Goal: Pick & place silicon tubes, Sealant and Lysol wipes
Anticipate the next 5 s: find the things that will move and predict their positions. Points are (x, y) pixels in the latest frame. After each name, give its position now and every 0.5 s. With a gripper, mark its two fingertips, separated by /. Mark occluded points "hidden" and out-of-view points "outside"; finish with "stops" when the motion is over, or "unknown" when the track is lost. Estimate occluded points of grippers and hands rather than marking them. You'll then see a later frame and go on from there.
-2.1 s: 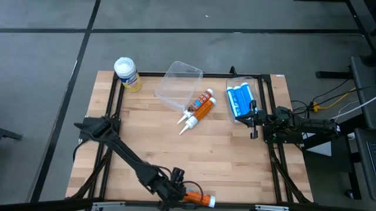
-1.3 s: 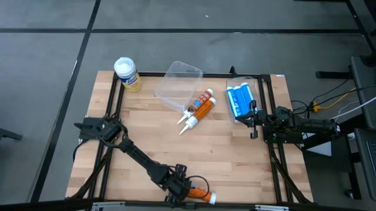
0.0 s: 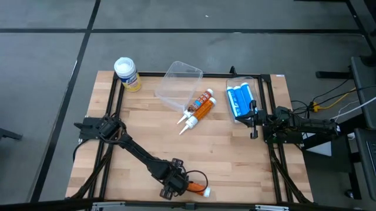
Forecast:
orange sealant tube: (188, 186) (187, 178) (187, 169) (189, 165) (190, 153) (194, 118) (192, 87) (186, 70) (185, 66) stops
robot's left gripper: (178, 177)/(175, 185) (177, 169)/(174, 177) (179, 161)/(176, 171) (182, 160)/(180, 171) (185, 152)/(184, 163) (189, 120)/(191, 130) (186, 90)/(191, 97) (179, 78)/(185, 83) (178, 75)/(185, 79) stops

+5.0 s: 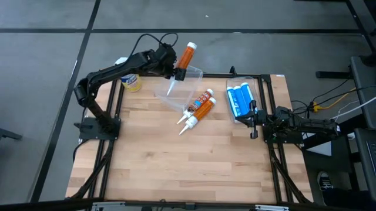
orange sealant tube: (182, 66) (178, 75) (174, 84) (172, 88) (172, 89) stops
robot's left gripper: (178, 75)/(184, 76) (171, 89)/(177, 91) (166, 93)/(173, 94) (168, 97)/(175, 98) (166, 95)/(172, 96) (164, 93)/(173, 96) (176, 84)/(182, 87) (197, 99)/(200, 105) (207, 104)/(209, 114) (189, 99)/(189, 109) (177, 99)/(177, 108)

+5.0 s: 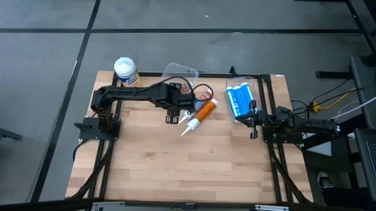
orange sealant tube: (175, 90) (175, 91) (172, 96) (165, 104) (159, 109) stops
clear plastic container: (177, 87) (177, 88) (174, 93) (165, 101) (159, 105) stops
robot's left gripper: (177, 99)/(177, 108) (175, 103)/(174, 111) (175, 111)/(174, 118) (166, 124)/(166, 127) (155, 127)/(155, 130) (164, 127)/(163, 132) (191, 124)/(193, 136) (198, 116)/(204, 125) (207, 114)/(214, 120) (204, 117)/(212, 123) (201, 117)/(209, 123)

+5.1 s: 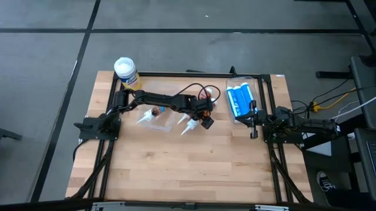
orange sealant tube: (200, 115) (198, 113) (198, 113) (198, 113) (198, 113) (198, 113) (199, 115) (200, 118) (202, 128) (204, 136) (205, 143)
robot's left gripper: (200, 115)/(208, 122) (193, 112)/(200, 118) (190, 115)/(197, 122) (189, 117)/(195, 124) (189, 118)/(194, 123) (189, 120)/(194, 125) (190, 123)/(194, 129) (190, 126)/(194, 131) (193, 133)/(195, 139) (193, 146)/(193, 153) (196, 150)/(194, 158)

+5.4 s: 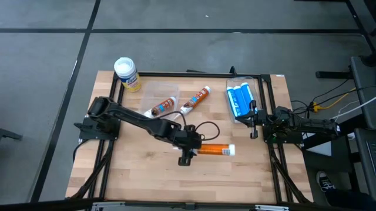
orange sealant tube: (207, 149) (199, 141) (191, 134) (181, 126) (171, 116) (156, 106) (150, 109) (146, 118) (144, 124) stops
robot's left gripper: (198, 146)/(197, 154) (195, 140)/(194, 150) (180, 132)/(180, 141) (171, 127)/(173, 136) (161, 118)/(166, 126) (145, 110)/(151, 116) (139, 112)/(146, 118) (136, 125)/(142, 130) (135, 131)/(141, 135) (133, 131)/(139, 136) (136, 129)/(142, 133)

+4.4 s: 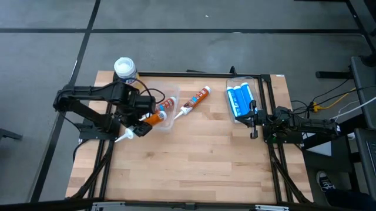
orange sealant tube: (143, 125) (145, 122) (149, 122) (147, 120) (152, 118) (155, 118) (157, 117) (158, 115) (160, 114) stops
robot's left gripper: (133, 132)/(140, 136) (135, 129)/(142, 133) (139, 129)/(146, 132) (139, 127)/(146, 130) (143, 126)/(151, 128) (147, 125)/(154, 128) (149, 124)/(155, 127) (150, 120)/(157, 123) (152, 119)/(159, 123) (155, 120)/(162, 123) (153, 115)/(163, 121)

